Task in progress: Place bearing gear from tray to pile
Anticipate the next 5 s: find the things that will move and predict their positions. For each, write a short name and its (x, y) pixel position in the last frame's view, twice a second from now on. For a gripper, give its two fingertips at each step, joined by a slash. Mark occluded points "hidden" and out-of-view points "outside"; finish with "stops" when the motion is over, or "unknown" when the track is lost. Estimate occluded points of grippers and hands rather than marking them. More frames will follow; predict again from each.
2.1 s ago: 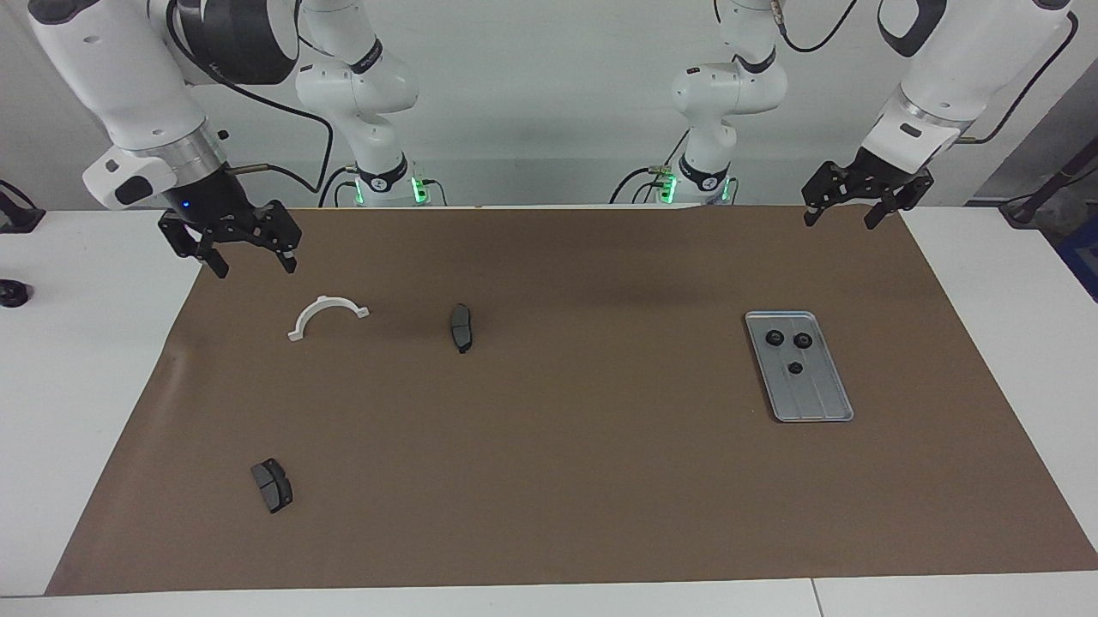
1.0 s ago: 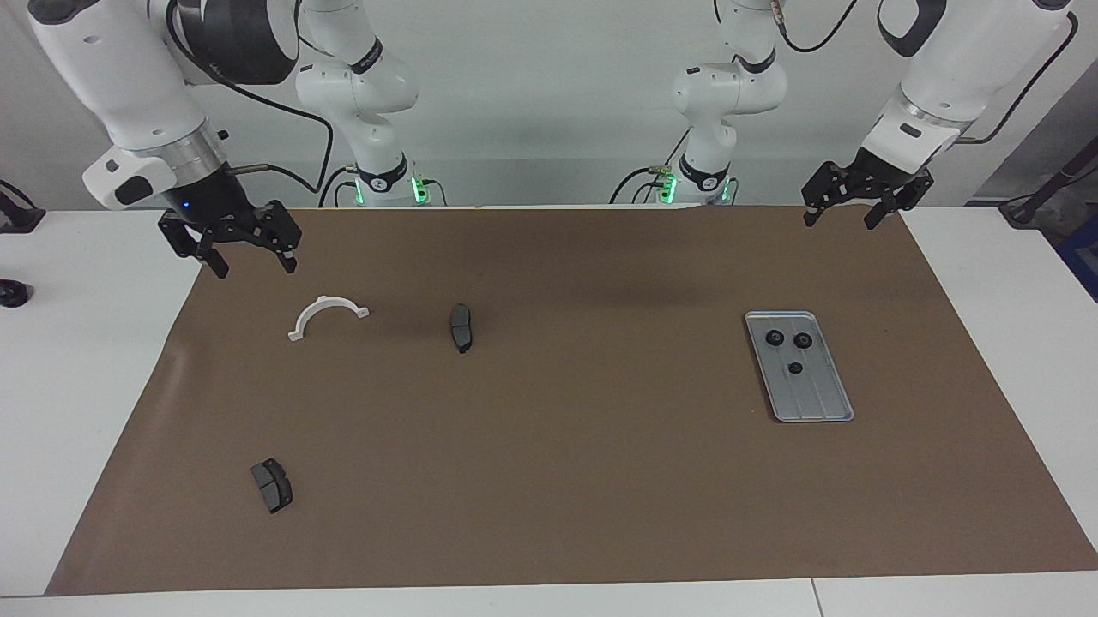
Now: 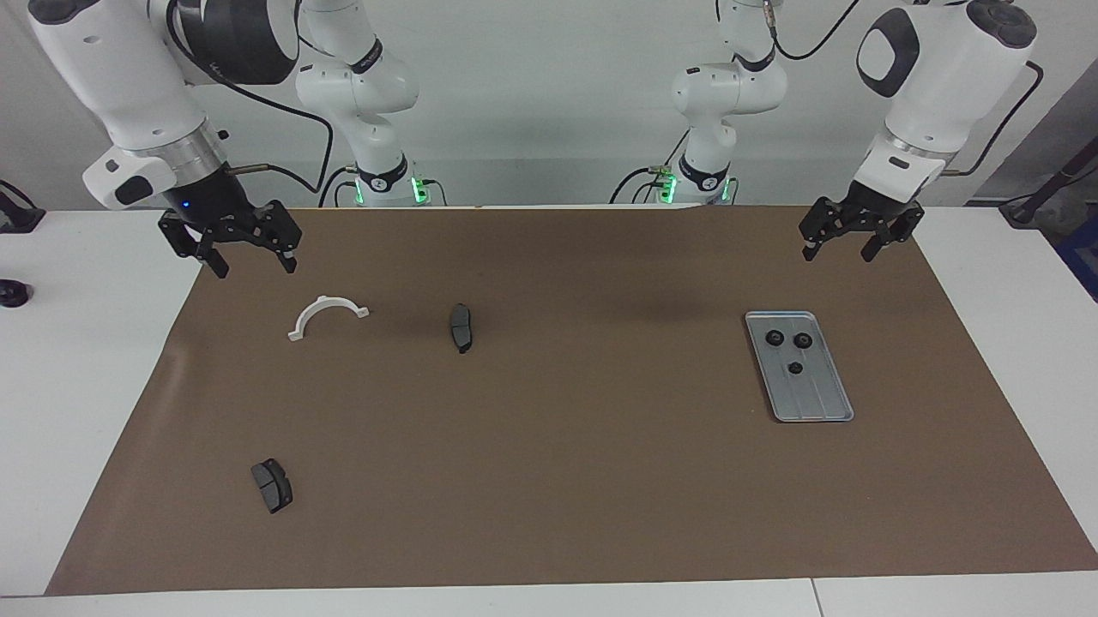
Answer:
small black bearing gear: (796, 368) (796, 368) (796, 368) (796, 368) (797, 368) (800, 366) (760, 354) (635, 347) (598, 363) (582, 380) (582, 381)
robot's left gripper: (812, 259)/(867, 259) (820, 318)/(870, 313) (793, 357)/(837, 351) (788, 372)/(812, 369) (791, 373)/(806, 371) (805, 369)/(816, 368) (712, 350)/(722, 346) (612, 354)/(619, 348) (586, 384)/(593, 377) (578, 389)/(595, 373) (636, 392)/(668, 364)
robot's right gripper: (225, 273)/(288, 268) (225, 273)/(288, 268) (225, 273)/(288, 268) (225, 273)/(288, 268) (225, 273)/(288, 268) (225, 272)/(288, 268) (228, 270)/(290, 266) (231, 281)/(293, 276) (246, 280)/(309, 278) (294, 299)/(356, 300) (386, 351)/(444, 356)

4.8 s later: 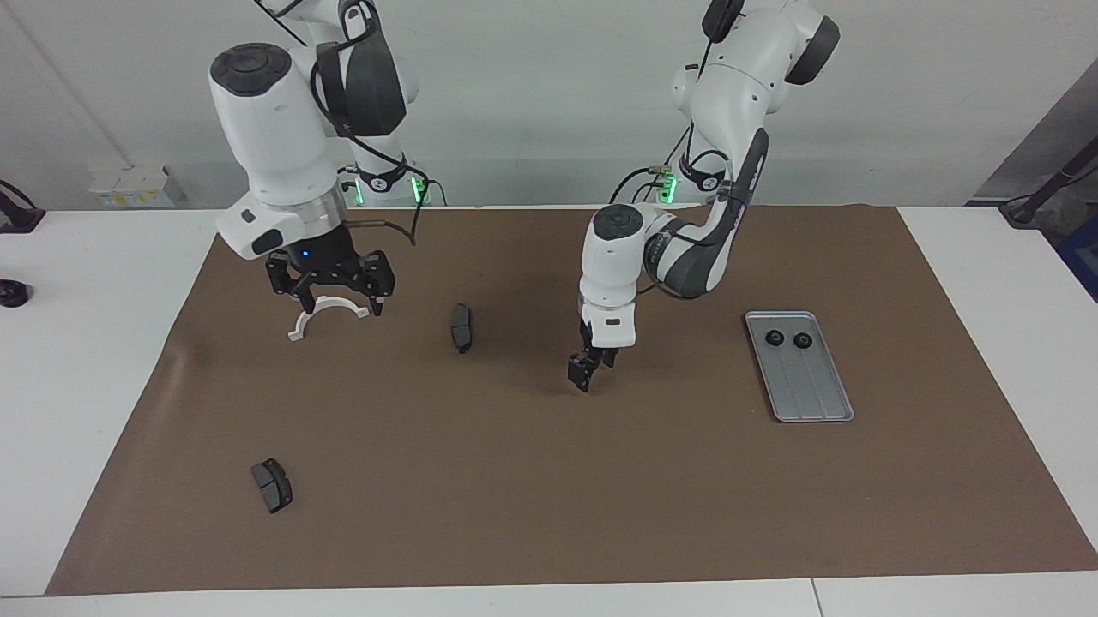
small black bearing gear: (582, 381) (582, 381) (582, 381) (582, 381) (582, 381) (582, 381) (583, 381) (536, 408) (459, 442) (386, 457) (353, 451)
black bearing gear: (774, 338) (774, 338) hidden (774, 338) (774, 338) (774, 340) (789, 336) (798, 322) (729, 321) (619, 347) (590, 367)
robot's left gripper: (594, 391)/(623, 364) (678, 389)/(712, 361) (761, 364)/(798, 341) (783, 359)/(809, 332) (774, 357)/(790, 331) (774, 355)/(786, 337) (782, 347)/(790, 337) (831, 320)/(843, 312) (723, 330)/(738, 324) (610, 360)/(623, 351) (573, 387)/(584, 378)
robot's right gripper: (333, 321)/(394, 324) (438, 371)/(494, 377) (535, 396)/(585, 399) (565, 388)/(610, 388) (569, 390)/(598, 390) (570, 390)/(593, 390) (576, 385)/(590, 385) (564, 393)/(576, 394) (448, 449)/(460, 450) (373, 457)/(386, 460) (323, 454)/(336, 456)

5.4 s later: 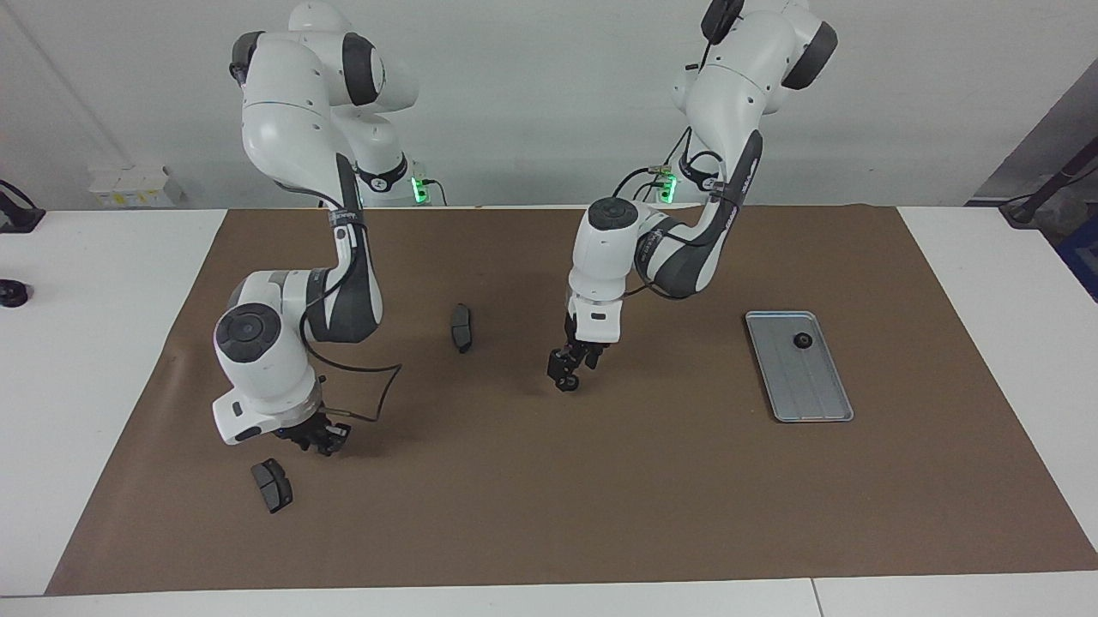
black bearing gear: (568, 382) (569, 382) (570, 382) (570, 382) (570, 382) (570, 382) (573, 378) (567, 381) (492, 420) (403, 454) (368, 466)
black bearing gear: (803, 341) (803, 341) (803, 341) (803, 341) (803, 341) (803, 341) (802, 342) (807, 333) (783, 321) (719, 333) (622, 350)
robot's left gripper: (563, 391)/(588, 371) (625, 389)/(655, 361) (732, 372)/(764, 345) (797, 357)/(826, 332) (794, 352)/(816, 332) (796, 354)/(812, 339) (801, 349)/(811, 340) (810, 330)/(822, 320) (787, 324)/(800, 315) (724, 345)/(736, 335) (611, 359)/(623, 351)
robot's right gripper: (307, 447)/(325, 451) (307, 432)/(357, 444) (442, 421)/(495, 423) (551, 391)/(598, 387) (550, 397)/(586, 395) (559, 392)/(581, 391) (563, 386)/(584, 385) (567, 382)/(584, 381) (484, 427)/(503, 427) (388, 459)/(408, 458) (352, 470)/(372, 468)

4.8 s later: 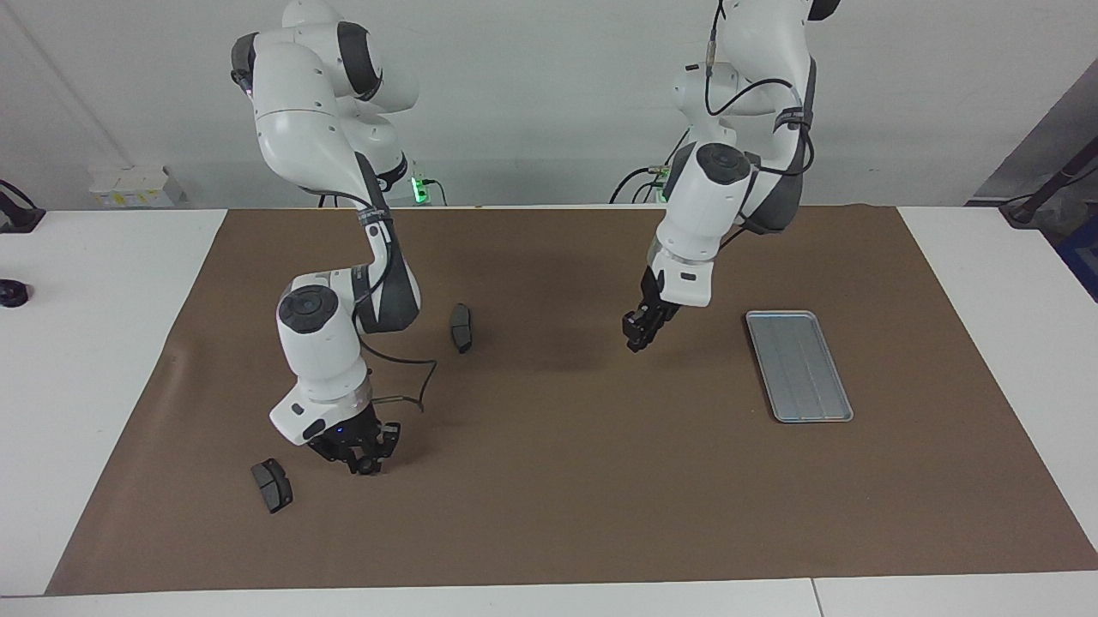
black bearing gear: (637, 341) (597, 365) (591, 372) (592, 372) (592, 372) (592, 372) (589, 373) (579, 379) (514, 392) (414, 408) (366, 403)
robot's left gripper: (637, 350)/(649, 342) (591, 380)/(603, 371) (617, 374)/(650, 350) (714, 350)/(756, 330) (808, 291)/(861, 288) (811, 240)/(868, 241) (811, 218)/(868, 220) (810, 217)/(868, 219) (823, 217)/(879, 218) stops
robot's right gripper: (354, 469)/(375, 468) (344, 467)/(388, 465) (392, 455)/(441, 454) (501, 419)/(544, 415) (561, 386)/(597, 380) (578, 373)/(607, 368) (578, 377)/(597, 373) (575, 379)/(592, 376) (526, 402)/(544, 400) (408, 412)/(428, 411) (354, 405)/(374, 404)

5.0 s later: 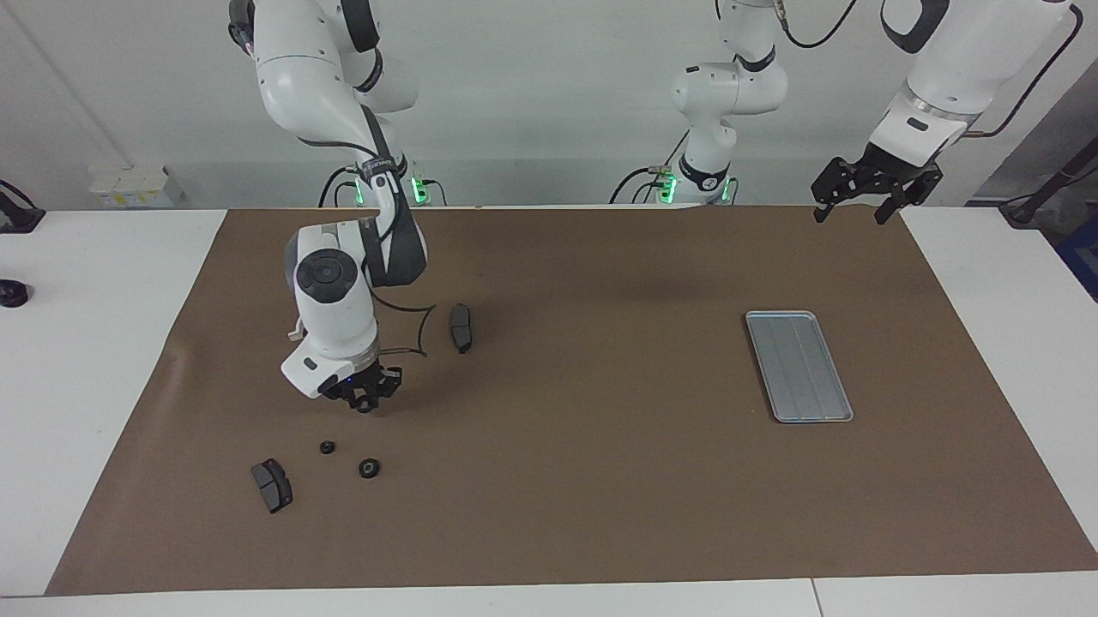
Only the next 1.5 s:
robot's right gripper: (353, 404)/(373, 404) (346, 392)/(381, 392) (317, 352)/(372, 356) (258, 272)/(320, 280)

